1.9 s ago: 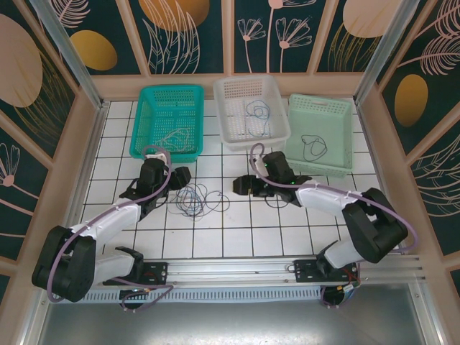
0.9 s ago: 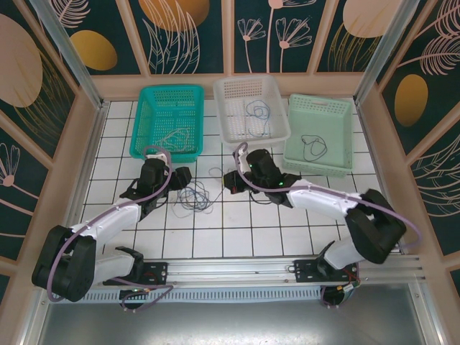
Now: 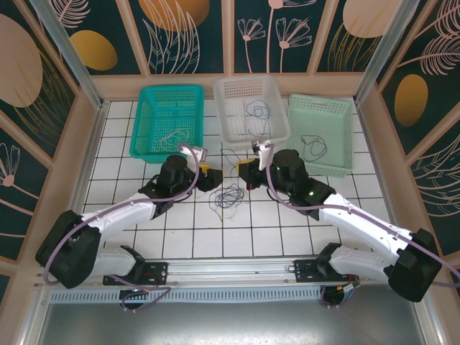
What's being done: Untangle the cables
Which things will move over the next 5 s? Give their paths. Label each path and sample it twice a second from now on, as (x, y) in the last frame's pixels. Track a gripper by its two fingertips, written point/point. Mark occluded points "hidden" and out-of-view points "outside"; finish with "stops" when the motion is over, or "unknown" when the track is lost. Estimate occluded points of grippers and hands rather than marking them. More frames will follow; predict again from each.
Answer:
black cable: (229, 181) (233, 180) (234, 178) (236, 175) (242, 167) (248, 160) (264, 151) (280, 155) (259, 168) (260, 164) (261, 160)
robot's left gripper: (209, 167)/(222, 171) (215, 171)/(228, 177) (218, 175)/(229, 180) (226, 183)/(237, 188) (223, 190)/(229, 192) (222, 191)/(222, 191) (215, 189)/(215, 189) (212, 188)/(212, 188) (203, 174)/(219, 178) (231, 166)/(244, 179) (251, 185)/(259, 199)
robot's right gripper: (238, 165)/(238, 165) (243, 162)/(244, 162) (244, 158)/(244, 158) (244, 151)/(244, 151) (250, 131)/(250, 131) (265, 120)/(265, 120) (305, 115)/(305, 115) (329, 119)/(329, 119) (291, 130)/(292, 130) (280, 131)/(280, 131) (284, 126)/(284, 126)

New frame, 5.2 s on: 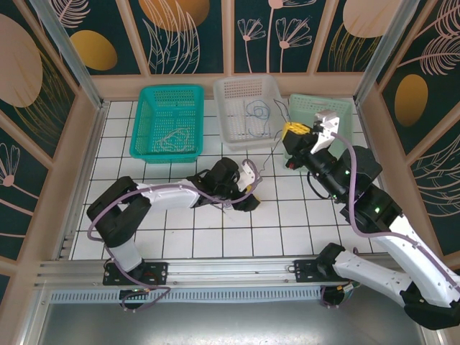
black cable: (262, 158) (266, 155) (268, 157) (260, 177) (254, 177) (248, 178) stops
black cable: (230, 195) (234, 193) (253, 182) (249, 192) (247, 190) (245, 188) stops
blue cable: (229, 197) (232, 195) (251, 185) (246, 196) (242, 197) (238, 197) stops
white cable: (229, 200) (232, 199) (248, 188) (242, 198) (239, 196) (235, 195) stops
robot's left gripper: (252, 190)/(259, 201) (254, 182)/(254, 182) (254, 157)/(254, 157) (251, 162)/(251, 162) (248, 156)/(248, 156) (248, 150)/(248, 150) (250, 148)/(250, 148) stops
robot's right gripper: (286, 125)/(286, 125) (300, 124)/(301, 124) (300, 135)/(300, 135) (285, 149)/(293, 149) (283, 156)/(299, 155) (261, 183)/(274, 178) (255, 185)/(267, 180) (265, 176)/(277, 171) (256, 182)/(267, 174) (254, 178)/(261, 172) (254, 174)/(255, 174)

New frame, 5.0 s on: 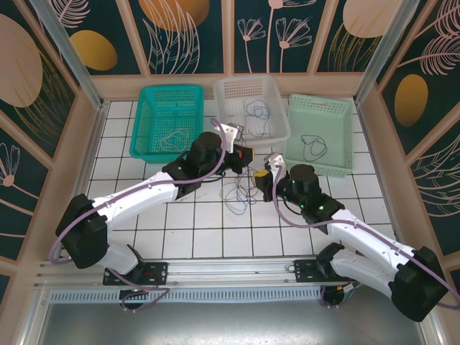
black cable: (245, 176) (233, 158) (215, 157) (194, 161) (159, 169) (141, 179) (187, 166) (195, 170) (215, 164) (215, 164) (220, 158)
black cable: (246, 185) (252, 173) (257, 176) (259, 178) (261, 183) (259, 187) stops
blue cable: (236, 197) (244, 187) (247, 193) (248, 197) stops
white cable: (234, 194) (242, 187) (242, 193) (242, 195) stops
robot's left gripper: (253, 150)/(253, 150) (220, 126)/(220, 126) (197, 120)/(197, 120) (175, 118)/(175, 118) (131, 107)/(131, 107) (123, 105)/(123, 105) (172, 105)/(172, 105) (202, 106)/(202, 106) (212, 107)/(212, 107) (218, 108)/(218, 108) (221, 106)/(222, 106)
robot's right gripper: (254, 174)/(255, 174) (272, 172)/(272, 172) (285, 172)/(285, 172) (287, 177)/(287, 177) (289, 182)/(289, 182) (278, 188)/(279, 188) (270, 180)/(287, 178) (253, 166)/(268, 158) (222, 165)/(235, 152) (215, 164)/(224, 152) (210, 159)/(210, 159)

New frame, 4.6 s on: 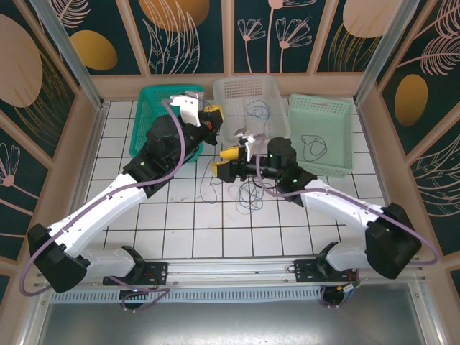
black cable: (213, 165) (222, 156) (244, 143) (278, 136) (296, 148) (297, 147) (298, 149) (304, 151) (313, 152) stops
robot's left gripper: (220, 108)/(220, 108) (218, 105)/(221, 106) (196, 105)/(224, 111) (196, 114)/(224, 120) (194, 117)/(222, 123) (200, 122)/(226, 129) (240, 139)/(257, 155) (262, 145)/(274, 163) (274, 162)/(282, 183) (292, 167)/(298, 189) (298, 178)/(302, 192)
robot's right gripper: (212, 165)/(220, 155) (213, 159)/(213, 159) (260, 129)/(260, 128) (308, 113)/(308, 113) (341, 99)/(341, 99) (344, 100)/(344, 100) (338, 99)/(338, 99) stops

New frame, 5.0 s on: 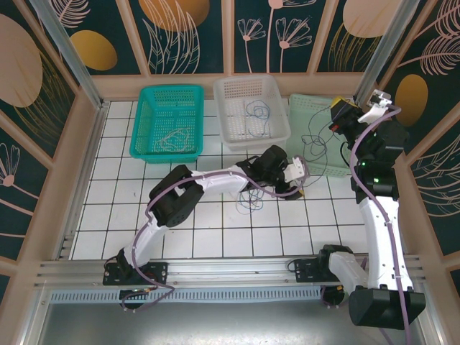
black cable: (316, 152) (320, 137) (326, 126) (328, 137) (325, 148) (321, 149) (318, 149) stops
black cable: (259, 190) (259, 190) (259, 190) (259, 190) (259, 190) (259, 190) (259, 190) (259, 190) (259, 190) (260, 185) (264, 178)
robot's left gripper: (298, 178)/(302, 192) (302, 164)/(302, 164) (321, 111)/(321, 111) (320, 119)/(321, 120) (321, 121)/(325, 126) (298, 123)/(317, 136) (261, 126)/(283, 139) (219, 151)/(242, 157) (220, 153)/(242, 157) (221, 153)/(243, 157) (239, 155)/(257, 165)
robot's right gripper: (337, 98)/(337, 98) (340, 104)/(340, 104) (349, 113)/(349, 113) (345, 118)/(345, 118) (339, 127)/(339, 128) (330, 129)/(342, 138) (301, 132)/(315, 138) (282, 173)/(294, 178) (271, 184)/(283, 190) (277, 184)/(277, 184) (280, 167)/(280, 167)

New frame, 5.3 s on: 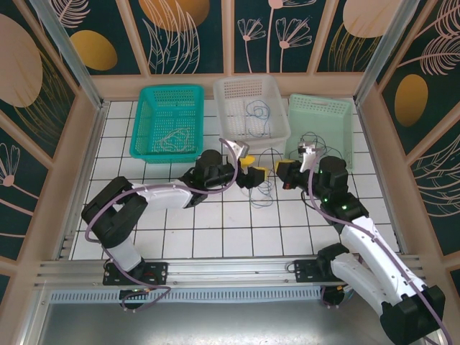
black cable: (267, 173) (263, 177) (264, 170) (265, 163) (266, 157) (271, 136) (286, 117) (306, 121) (327, 129) (324, 133) (322, 135)
robot's left gripper: (255, 159)/(267, 170) (263, 161)/(267, 165) (256, 160)/(256, 160) (241, 150)/(252, 158) (222, 160)/(243, 170) (223, 163)/(243, 173) (239, 166)/(255, 178) (239, 165)/(255, 177) (236, 164)/(252, 176) (233, 166)/(250, 177) (231, 166)/(248, 177)
robot's right gripper: (276, 163)/(276, 163) (271, 167)/(271, 167) (274, 162)/(275, 162) (272, 145)/(272, 145) (272, 134)/(273, 134) (285, 116)/(285, 116) (308, 94)/(308, 94) (322, 86)/(323, 86) (354, 99)/(354, 99) (350, 119)/(350, 119) (338, 119)/(338, 119)

